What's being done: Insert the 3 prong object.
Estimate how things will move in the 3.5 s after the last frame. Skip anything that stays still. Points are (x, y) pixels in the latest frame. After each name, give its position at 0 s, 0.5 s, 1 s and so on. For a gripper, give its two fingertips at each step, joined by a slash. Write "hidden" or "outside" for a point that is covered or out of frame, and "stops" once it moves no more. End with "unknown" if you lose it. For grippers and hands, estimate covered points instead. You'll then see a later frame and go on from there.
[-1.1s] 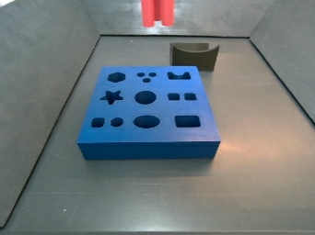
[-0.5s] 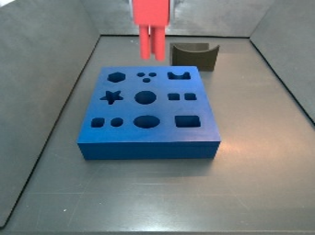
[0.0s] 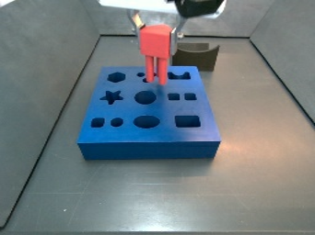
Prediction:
red three-prong peg: (156, 52) (150, 51) (145, 50) (143, 50) (147, 51) (144, 53) (145, 63) (146, 72)
robot gripper: (139, 48)/(173, 53) (137, 47)/(165, 53) (134, 47)/(156, 54) (135, 46)/(152, 54) (141, 47)/(155, 56) (139, 49)/(152, 59) (140, 60)/(152, 70) (141, 69)/(153, 79)

